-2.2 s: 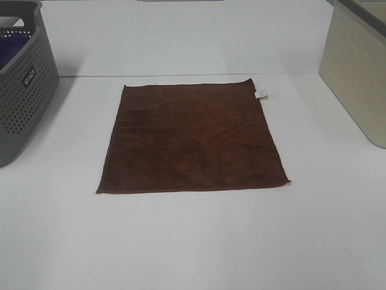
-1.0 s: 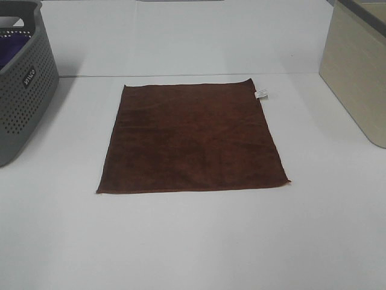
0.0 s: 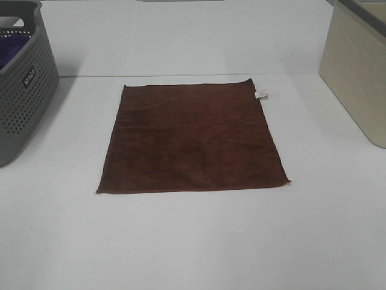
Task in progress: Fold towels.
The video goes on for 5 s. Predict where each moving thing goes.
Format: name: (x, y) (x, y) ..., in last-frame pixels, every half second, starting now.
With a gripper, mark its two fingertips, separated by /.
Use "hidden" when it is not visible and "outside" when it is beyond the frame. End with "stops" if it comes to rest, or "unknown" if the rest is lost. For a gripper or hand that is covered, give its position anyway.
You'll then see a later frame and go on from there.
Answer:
brown towel: (192, 138) (192, 138) (192, 138) (192, 138) (192, 138) (192, 138) (192, 138) (192, 138) (192, 138) (192, 139) (194, 148)
left gripper: outside outside outside outside outside (32, 140)/(10, 164) (93, 141)/(57, 163) (117, 146)/(88, 169) (140, 146)/(115, 165) (141, 167)/(137, 170) (126, 181)/(123, 184)
right gripper: outside outside outside outside outside (351, 112)/(376, 127) (291, 127)/(328, 142) (280, 139)/(308, 157) (264, 148)/(290, 167) (251, 164)/(255, 168) (267, 177)/(271, 180)

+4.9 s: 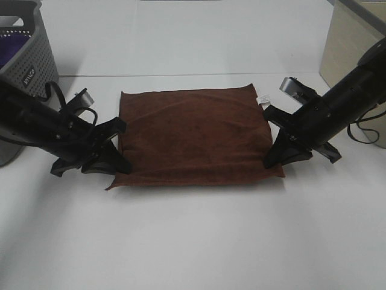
brown towel: (195, 138) (191, 175) (190, 158) (190, 137) (191, 137) (191, 142) (191, 143) (191, 143) (192, 143) (141, 130) (161, 134)
left gripper: (131, 169)/(128, 172) (111, 215)/(108, 219) (111, 177)/(108, 181) (121, 118)/(118, 121) (129, 110)/(116, 117) (136, 114)/(110, 126) (125, 120)/(94, 129) (135, 130)/(107, 142) (127, 138)/(124, 140) (94, 95)/(91, 98) (151, 98)/(140, 105)
right gripper: (264, 163)/(267, 166) (276, 215)/(280, 218) (275, 169)/(278, 173) (260, 114)/(263, 117) (249, 108)/(263, 116) (240, 114)/(267, 128) (255, 113)/(292, 126) (259, 113)/(297, 125) stops

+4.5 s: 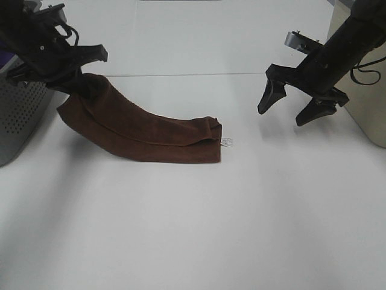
brown towel: (138, 129) (162, 134) (177, 137) stops
left gripper: (92, 92)/(89, 95) (155, 98)/(144, 105) (195, 92)/(174, 104) (189, 70)/(157, 88) (148, 68)/(116, 85) (139, 76)/(106, 89) (121, 58)/(85, 67) (66, 27)/(22, 28) outside outside outside
right gripper: (259, 111)/(297, 123) (259, 112)/(297, 124) (252, 108)/(288, 123) (220, 96)/(252, 118) (159, 94)/(184, 120) (165, 109)/(190, 132) (177, 107)/(206, 124) (223, 109)/(262, 116) (279, 150)/(328, 149) outside outside

